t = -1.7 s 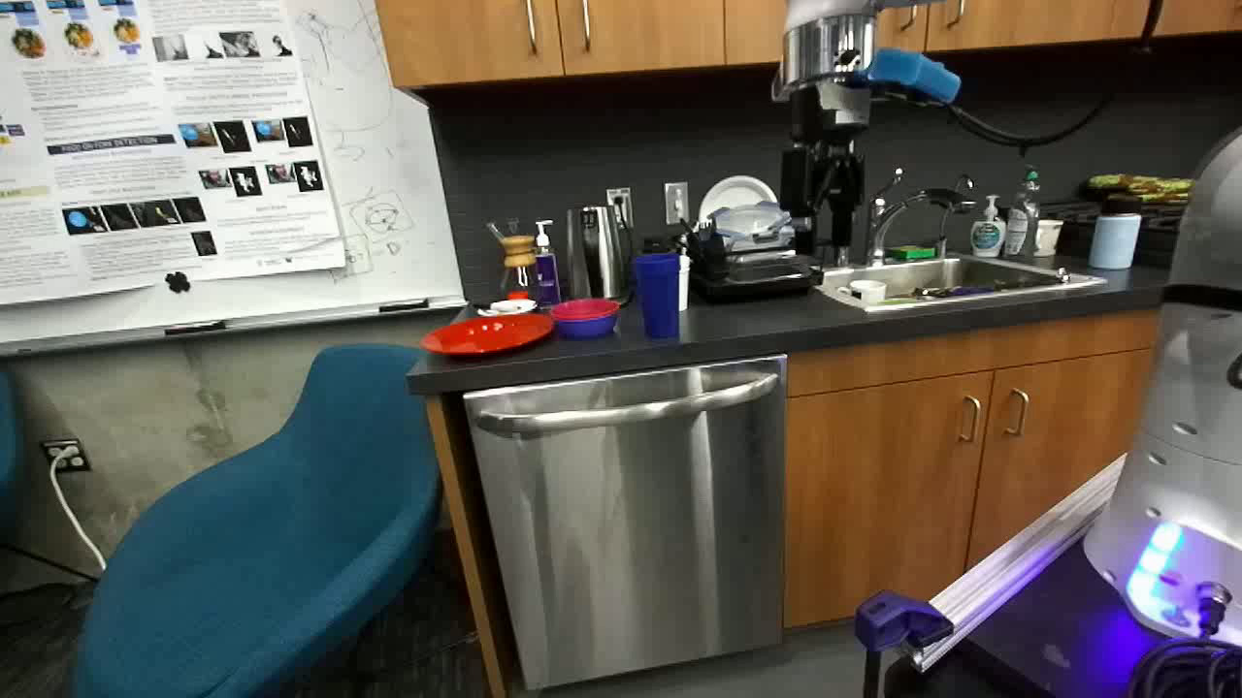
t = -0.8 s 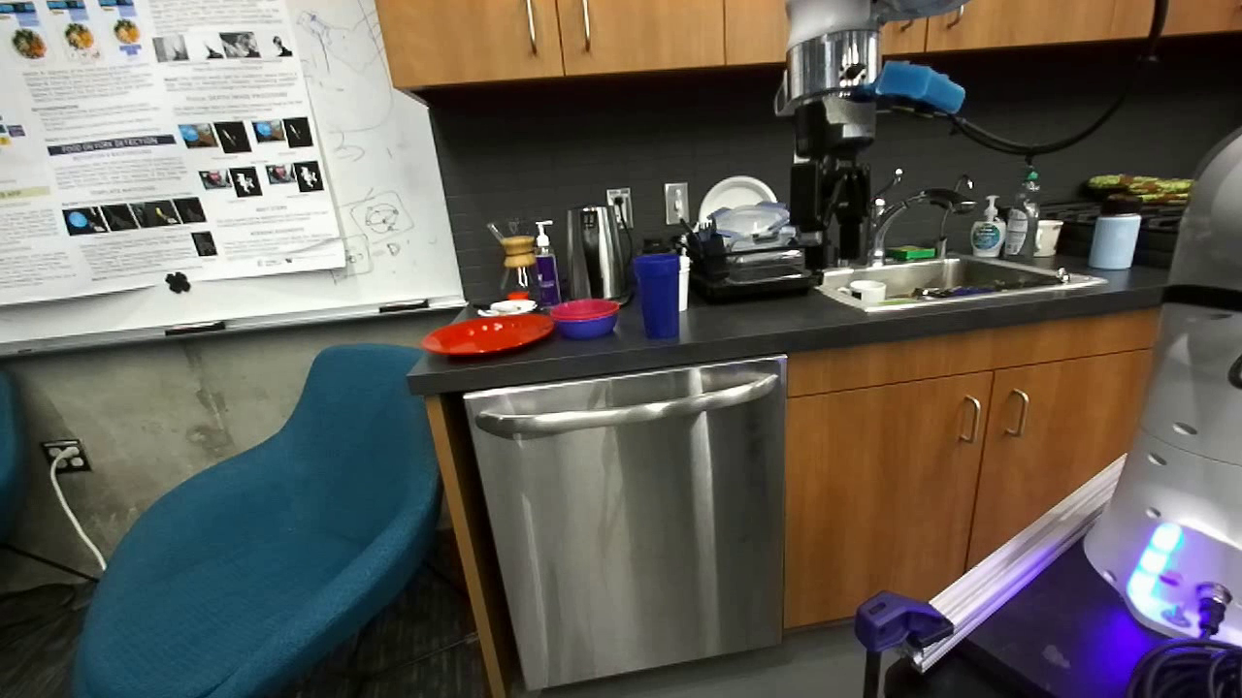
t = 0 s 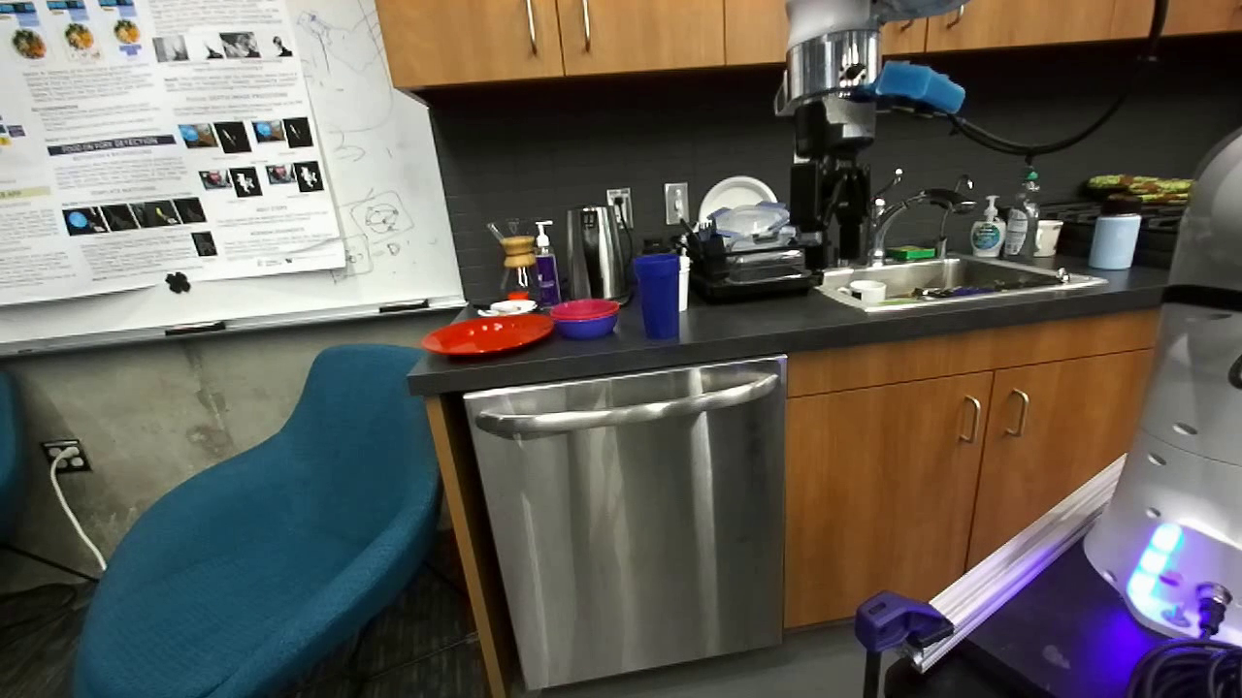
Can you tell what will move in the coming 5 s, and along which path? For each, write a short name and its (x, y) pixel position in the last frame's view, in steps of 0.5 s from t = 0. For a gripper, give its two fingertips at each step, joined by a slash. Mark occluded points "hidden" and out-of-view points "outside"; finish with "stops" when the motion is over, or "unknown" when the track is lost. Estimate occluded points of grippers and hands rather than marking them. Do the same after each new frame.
gripper: (847, 264)/(817, 273) (847, 264)/(817, 273) (820, 242)/(790, 251) (750, 208)/(715, 217) (665, 204)/(622, 215) (656, 213)/(607, 227) (659, 220)/(609, 231) (660, 259)/(611, 268) (681, 276)/(630, 286) (681, 270)/(631, 282) (671, 260)/(621, 272)

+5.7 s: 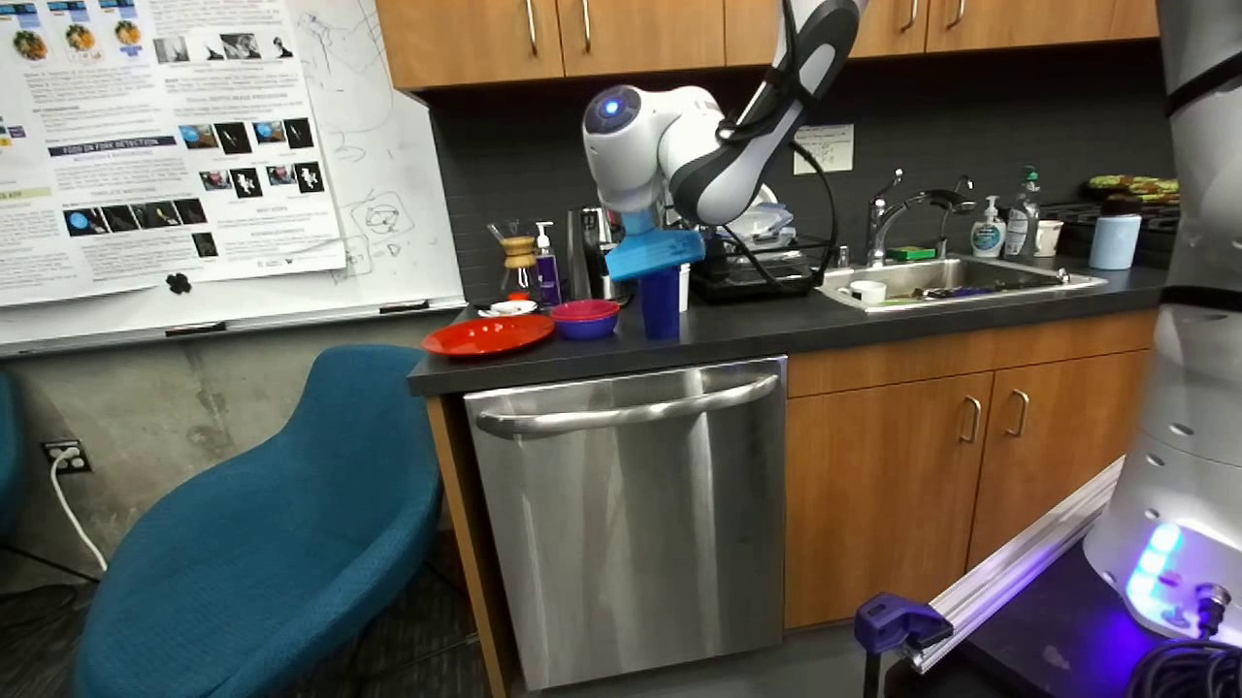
blue plastic cup: (660, 295) (660, 295) (660, 295) (660, 295) (660, 295) (660, 295) (660, 293) (659, 291) (658, 281) (658, 244) (680, 172)
gripper: (671, 269)/(624, 281) (672, 299)/(626, 312) (677, 307)/(632, 317) (682, 298)/(637, 306) (677, 287)/(632, 293) (679, 294)/(636, 301) (681, 291)/(639, 297) (679, 290)/(643, 295) (674, 290)/(637, 294) (675, 250)/(638, 253) (699, 170)/(658, 174)

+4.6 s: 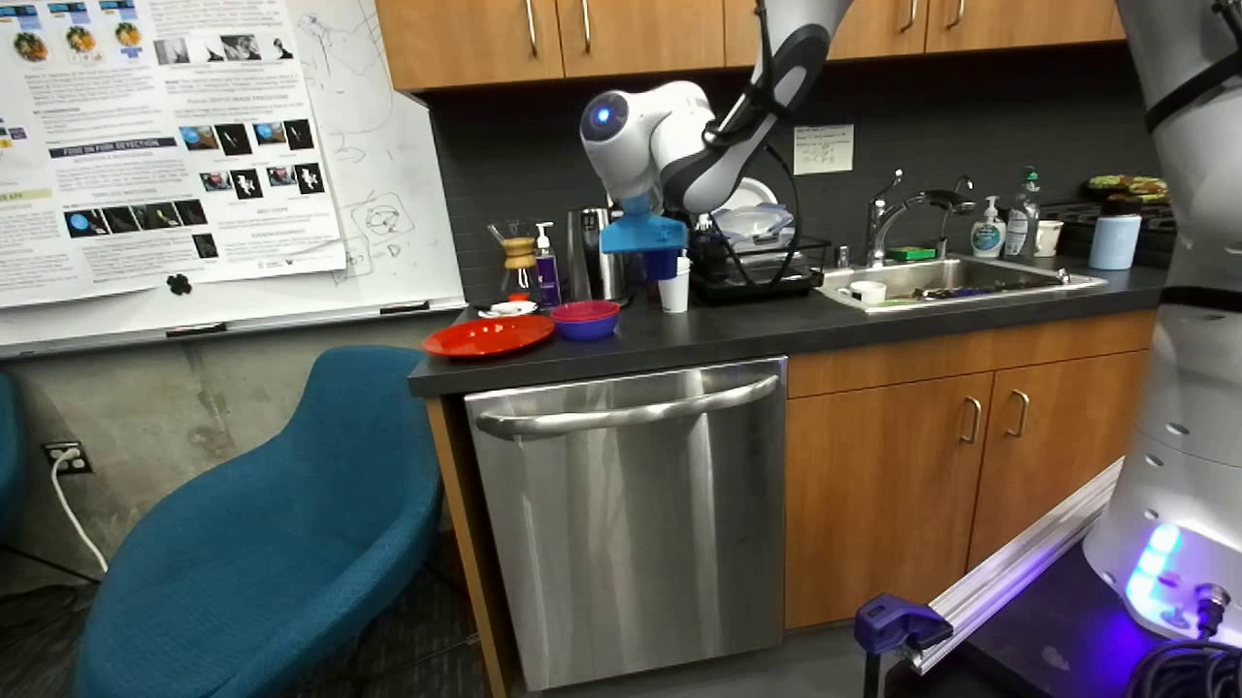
blue plastic cup: (658, 237) (684, 159) (704, 124) (683, 110) (688, 96) (710, 110) (703, 145) (702, 169) (721, 184) (738, 191) (742, 185)
gripper: (679, 236)/(640, 239) (706, 154)/(666, 159) (728, 114)/(688, 125) (701, 97)/(661, 109) (708, 83)/(666, 90) (738, 100)/(698, 107) (725, 139)/(685, 145) (721, 163)/(683, 171) (742, 172)/(707, 185) (758, 178)/(727, 195) (761, 165)/(730, 183)

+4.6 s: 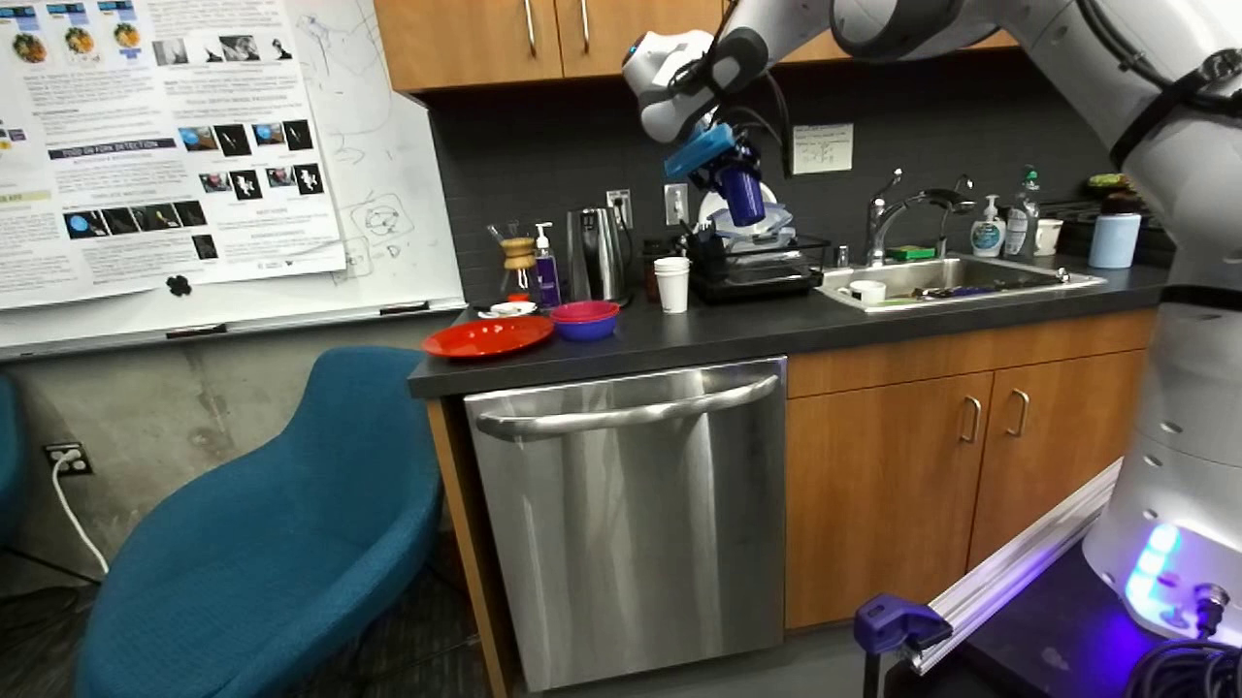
blue plastic cup: (741, 192) (742, 184) (746, 178) (763, 187) (780, 196) (796, 206) (808, 220) (812, 237) (833, 243) (856, 255) (873, 263)
gripper: (760, 178)/(728, 196) (760, 161)/(730, 179) (761, 161)/(731, 179) (765, 174)/(736, 191) (795, 178)/(767, 196) (816, 190)/(788, 208) (825, 207)/(797, 223) (829, 226)/(801, 241) (848, 234)/(821, 250) (875, 245)/(846, 259) (892, 259)/(861, 270)

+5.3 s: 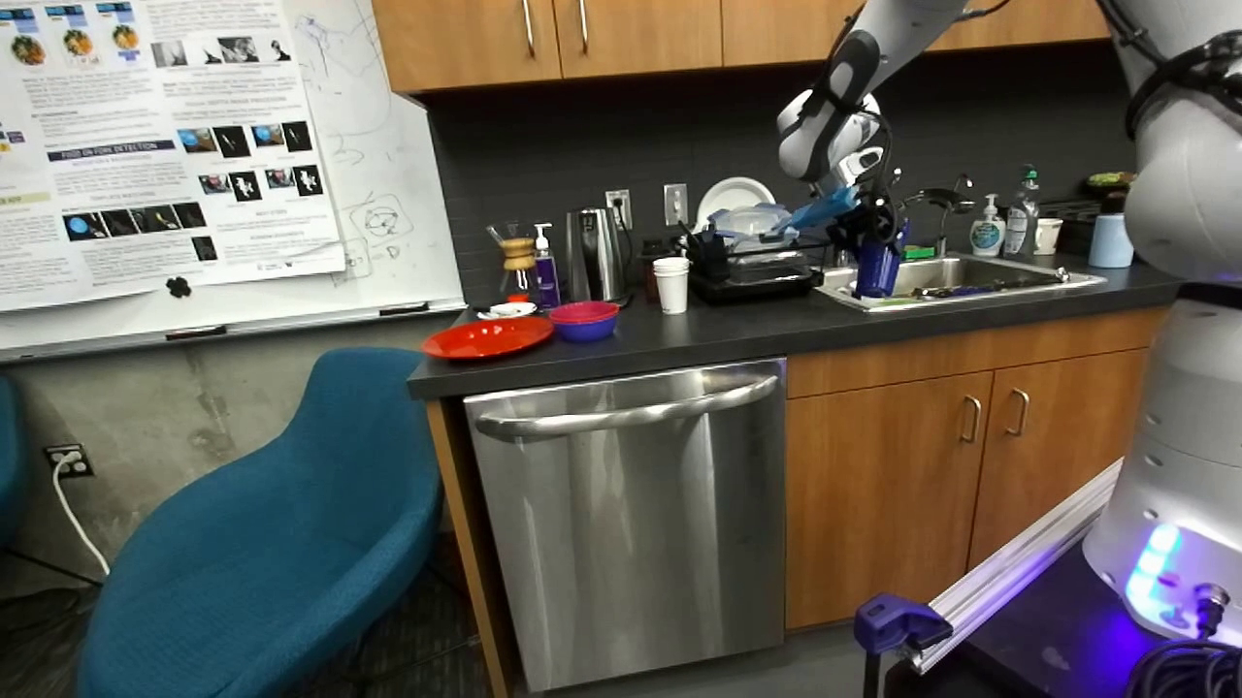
blue plastic cup: (879, 262) (899, 253) (899, 238) (884, 237) (871, 245) (869, 245) (867, 246) (865, 245) (864, 250) (825, 235) (787, 219)
gripper: (900, 254)/(867, 263) (927, 247)/(892, 256) (916, 236)/(882, 243) (906, 225)/(873, 232) (890, 240)/(858, 248) (885, 244)/(856, 254) (883, 238)/(858, 252) (880, 235)/(858, 252) (876, 242)/(856, 259) (847, 235)/(824, 250) (809, 212)/(779, 222)

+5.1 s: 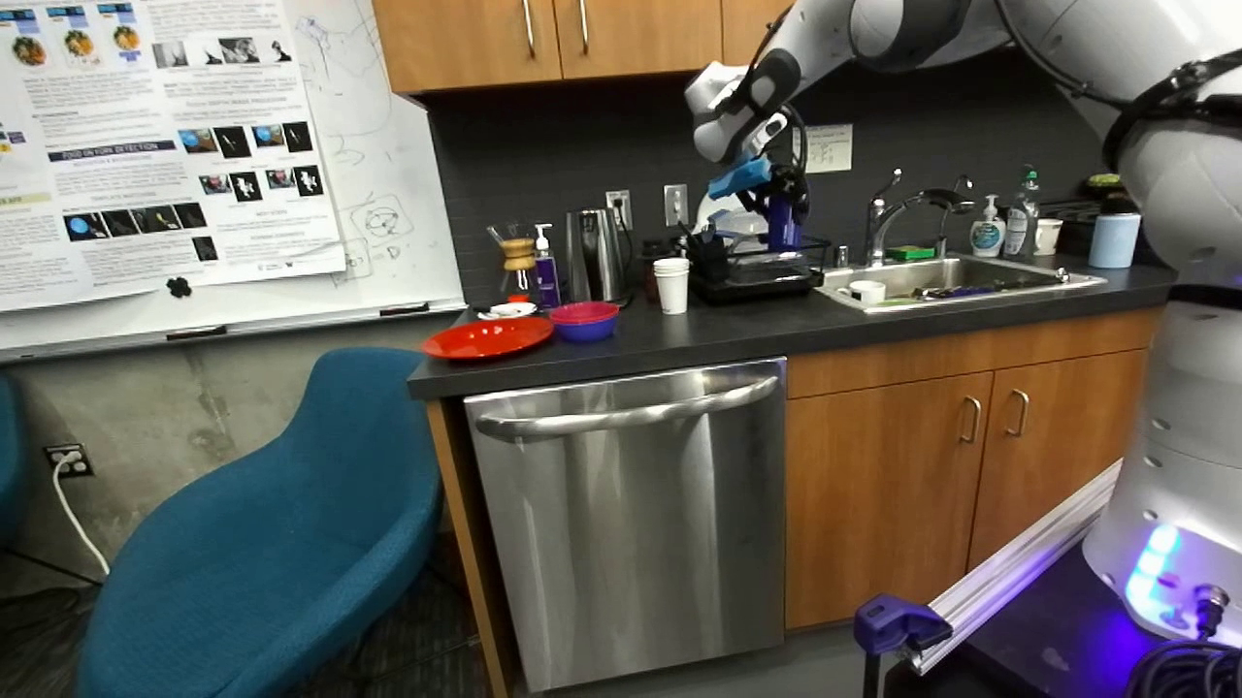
blue plastic cup: (782, 217) (782, 222) (782, 226) (808, 235) (905, 218) (983, 145) (993, 61) (943, 43) (884, 66) (857, 97) (867, 99)
gripper: (805, 211)/(774, 220) (779, 207)/(744, 211) (773, 210)/(735, 213) (829, 239)/(783, 237) (932, 239)/(877, 232) (1031, 147)/(972, 133) (1018, 71)/(958, 58) (962, 48)/(907, 33) (905, 75)/(857, 58) (873, 114)/(827, 100) (891, 113)/(840, 102)

